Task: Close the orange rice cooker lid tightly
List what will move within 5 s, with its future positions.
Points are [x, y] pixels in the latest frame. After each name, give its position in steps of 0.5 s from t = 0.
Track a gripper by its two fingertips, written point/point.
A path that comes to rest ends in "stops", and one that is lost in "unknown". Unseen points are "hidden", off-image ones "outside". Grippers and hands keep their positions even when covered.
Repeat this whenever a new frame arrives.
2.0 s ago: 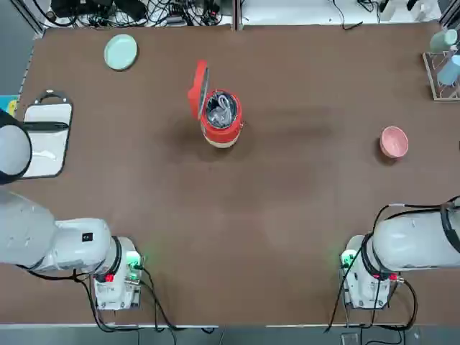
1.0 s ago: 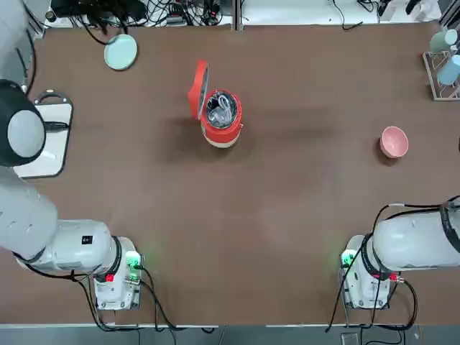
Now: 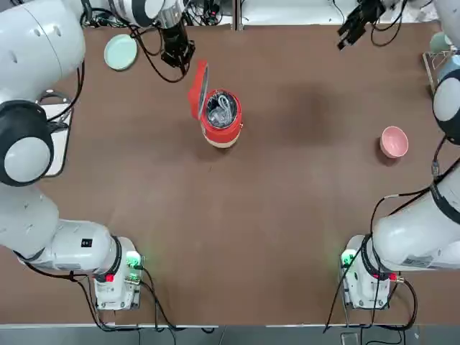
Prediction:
left gripper: [183, 72]/[186, 70] [201, 86]/[204, 84] [211, 97]/[214, 95] [215, 103]/[219, 101] [216, 103]/[219, 102] [211, 96]/[214, 96] [174, 52]/[187, 50] [119, 25]/[144, 25] outside outside outside
right gripper: [339, 34]/[340, 49] [305, 55]/[307, 76] [282, 83]/[281, 101] [261, 106]/[260, 123] [252, 113]/[251, 129] [252, 107]/[251, 123] [250, 106]/[248, 122] [249, 107]/[247, 123] [249, 109]/[246, 125] [247, 111]/[245, 126] [246, 112]/[243, 127]

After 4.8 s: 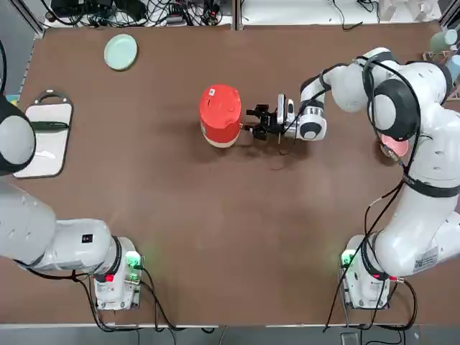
right gripper: [246, 112]/[244, 127] [245, 111]/[242, 127] [244, 113]/[242, 125] [244, 114]/[242, 124] [244, 115]/[242, 123] [245, 113]/[243, 122] [250, 101]/[247, 119] [255, 96]/[252, 116] [265, 82]/[262, 105] [274, 77]/[272, 100] [286, 75]/[280, 95]

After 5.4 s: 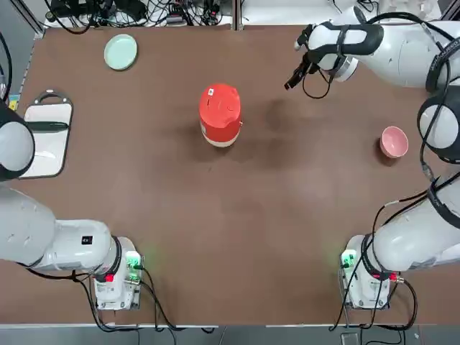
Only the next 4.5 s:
right gripper: [295, 72]/[285, 88] [303, 63]/[305, 72] [311, 53]/[325, 57] [327, 41]/[348, 41] [349, 27]/[372, 25] [353, 27]/[377, 26] [355, 25]/[379, 23] [361, 23]/[385, 22] [367, 20]/[392, 19] [368, 19]/[393, 17]

